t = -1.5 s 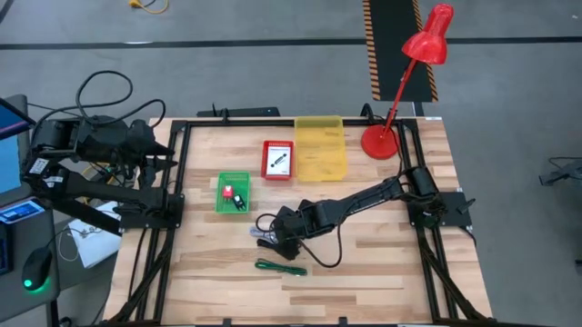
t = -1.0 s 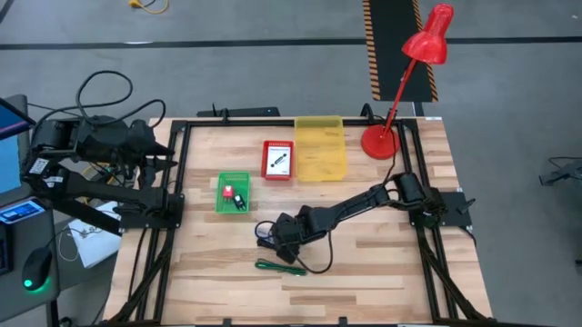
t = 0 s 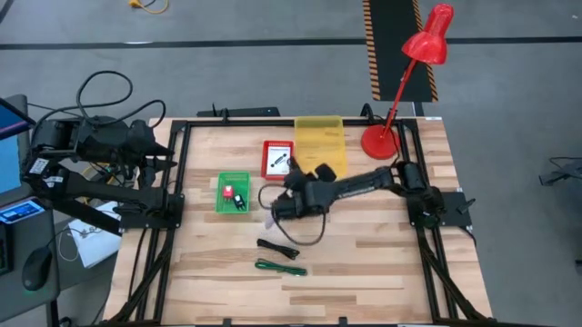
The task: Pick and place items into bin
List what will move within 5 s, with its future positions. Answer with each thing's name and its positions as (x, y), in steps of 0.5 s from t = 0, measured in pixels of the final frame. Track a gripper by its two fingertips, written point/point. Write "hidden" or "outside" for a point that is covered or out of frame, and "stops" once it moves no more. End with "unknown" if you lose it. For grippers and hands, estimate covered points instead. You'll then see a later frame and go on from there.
black cable bundle: (278, 249) (278, 249) (278, 249) (278, 249) (278, 249) (278, 249) (278, 249) (278, 247) (278, 246) (275, 244) (268, 240)
robot's right gripper: (301, 176)/(304, 174) (312, 150)/(319, 145) (297, 177)/(306, 169) (274, 244)/(279, 233) (273, 252)/(278, 243) (280, 250)/(284, 241) (280, 250)/(284, 242) (281, 250)/(285, 241) (282, 247)/(284, 244) (278, 248)/(279, 246) (269, 243)/(271, 241)

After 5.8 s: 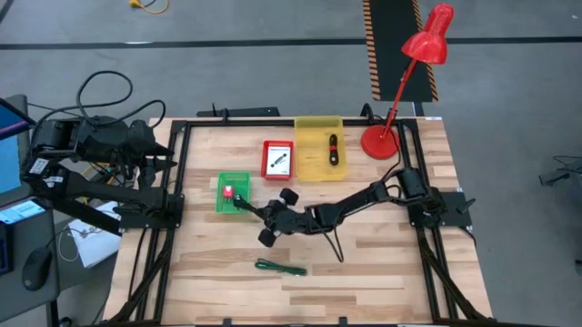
black cable bundle: (254, 211) (250, 187) (247, 163) (262, 146) hidden hidden hidden hidden hidden hidden (326, 153)
robot's right gripper: (256, 212)/(258, 210) (244, 190)/(246, 188) (244, 163)/(246, 160) (264, 145)/(266, 142) (298, 138)/(299, 136) (309, 138)/(311, 136) (309, 138)/(311, 136) (309, 138)/(311, 136) (306, 140)/(314, 133) (303, 142)/(311, 135) (266, 171)/(271, 161)

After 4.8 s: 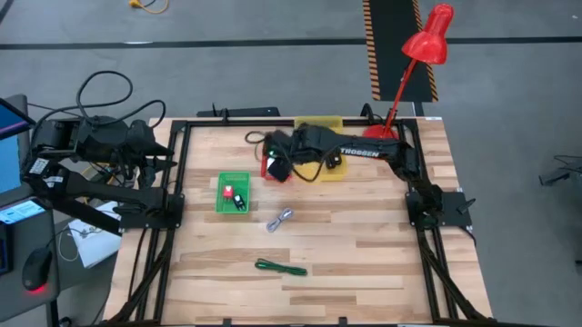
white cable bundle: (279, 220) (279, 220) (279, 220) hidden hidden hidden hidden (303, 221) (307, 202) (314, 177) (319, 159)
robot's right gripper: (282, 157)/(289, 149) (258, 192)/(260, 181) (258, 208)/(260, 196) (268, 227)/(268, 217) (279, 230)/(279, 221) (278, 228)/(278, 223) (278, 228)/(278, 227) (302, 221)/(302, 221) (308, 201)/(308, 200) (309, 164)/(309, 163) (313, 148)/(315, 145)

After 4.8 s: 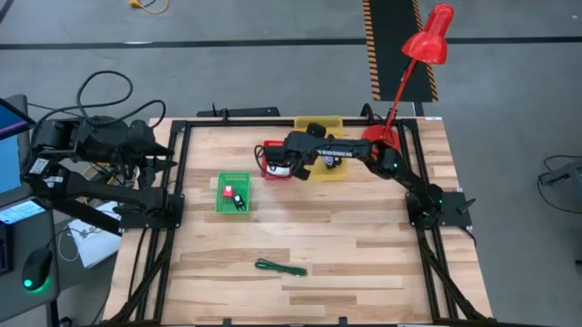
green cable bundle: (281, 267) (281, 267) (281, 267) (281, 267) (281, 267) (281, 267) (281, 267) hidden (281, 267) (284, 253) (288, 234)
robot's right gripper: (313, 150)/(314, 149) (309, 147)/(311, 143) (309, 148)/(310, 145) (307, 151)/(311, 144) (311, 151)/(319, 140) (302, 165)/(310, 153) (266, 226)/(272, 212) (264, 265)/(269, 249) (271, 276)/(275, 260) (283, 276)/(288, 262) (276, 248)/(277, 247)

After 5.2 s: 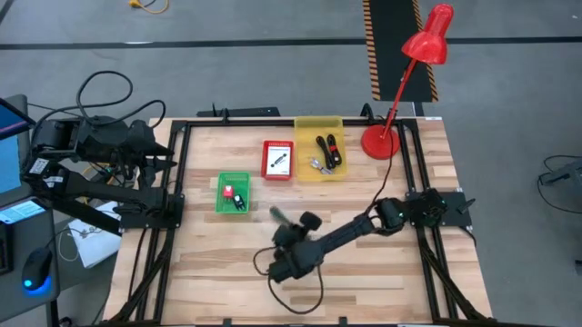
green cable bundle: (290, 227) hidden hidden (315, 150) stops
robot's left gripper: (176, 155)/(178, 164) (176, 155)/(178, 164) (176, 155)/(178, 164) (176, 155)/(178, 164) (176, 155)/(178, 164) (176, 155)/(178, 164) (176, 155)/(178, 164) (176, 155)/(178, 164) (176, 155)/(178, 164) (174, 155)/(176, 165) (132, 151)/(133, 160)
robot's right gripper: (291, 225)/(291, 225) (305, 164)/(306, 163) (315, 139)/(321, 134) (303, 131)/(316, 125) (287, 185)/(296, 172) (240, 262)/(236, 243) (234, 302)/(223, 284) (235, 300)/(224, 282) (235, 299)/(224, 280) (237, 292)/(228, 274) (238, 267)/(231, 250)

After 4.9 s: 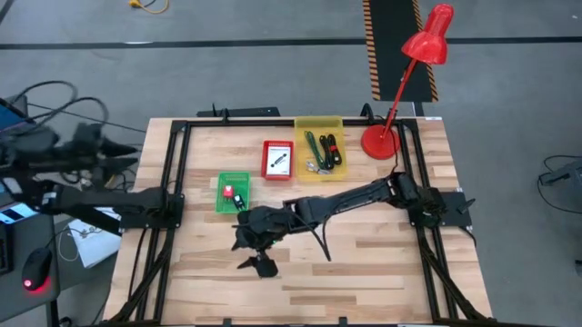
robot's left gripper: (141, 151)/(143, 160) (134, 165)/(136, 173) (167, 180)/(171, 187) stops
robot's right gripper: (238, 270)/(232, 253) (265, 264)/(250, 249) (310, 246)/(293, 231) (339, 222)/(326, 207) (348, 232)/(337, 220) (397, 241)/(381, 230) (434, 239)/(421, 227) (435, 234)/(419, 221) (407, 200)/(398, 183) (418, 189)/(412, 170) (411, 166)/(408, 149)

